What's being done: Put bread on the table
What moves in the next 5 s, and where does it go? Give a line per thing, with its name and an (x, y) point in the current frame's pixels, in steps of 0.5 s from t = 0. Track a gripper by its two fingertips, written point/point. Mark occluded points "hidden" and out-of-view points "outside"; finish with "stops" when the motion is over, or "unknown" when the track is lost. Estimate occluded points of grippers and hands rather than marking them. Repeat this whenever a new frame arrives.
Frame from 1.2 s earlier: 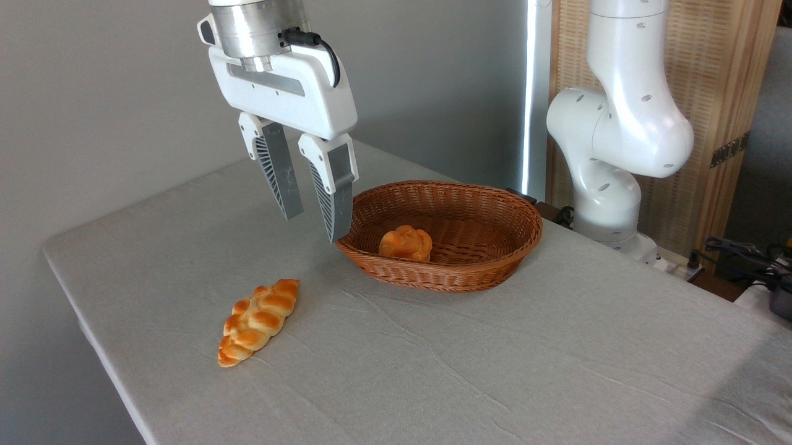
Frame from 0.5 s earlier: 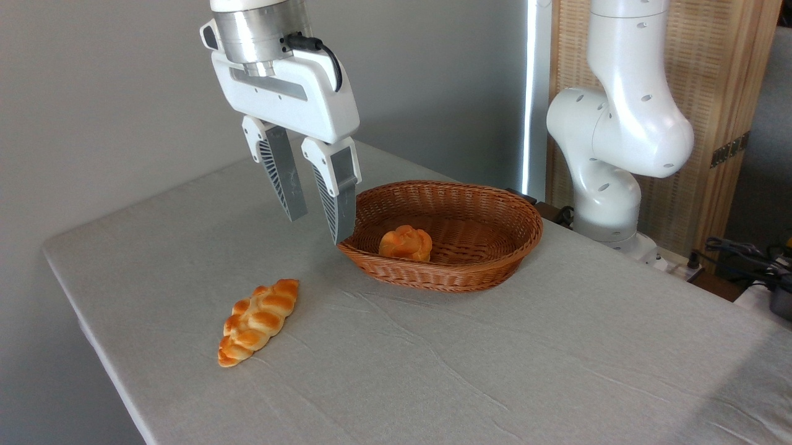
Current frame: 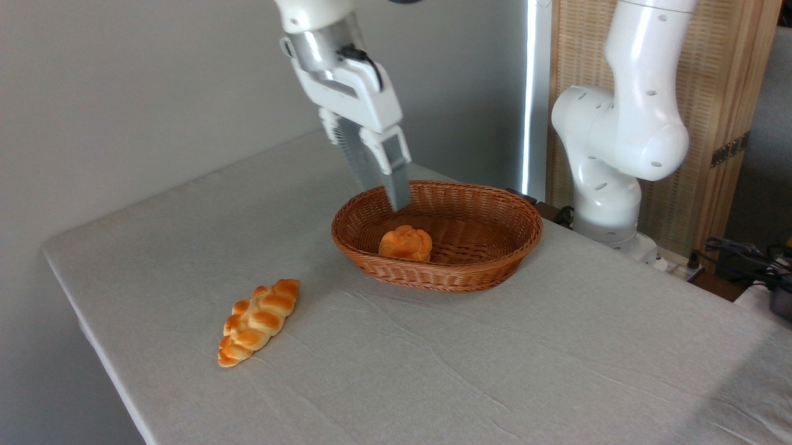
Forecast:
round orange bread muffin: (405, 248) (405, 248) (410, 247) (416, 245) (409, 250) (381, 268) (364, 305) (365, 346) stops
robot gripper: (372, 193)/(402, 208) (398, 234)/(423, 255) (406, 235)/(427, 252) (413, 236)/(431, 250) (406, 242)/(423, 255) (379, 257)/(398, 271) (355, 280)/(377, 298) (335, 296)/(363, 320) (302, 257)/(337, 281) (296, 233)/(336, 257) (291, 209)/(335, 234)

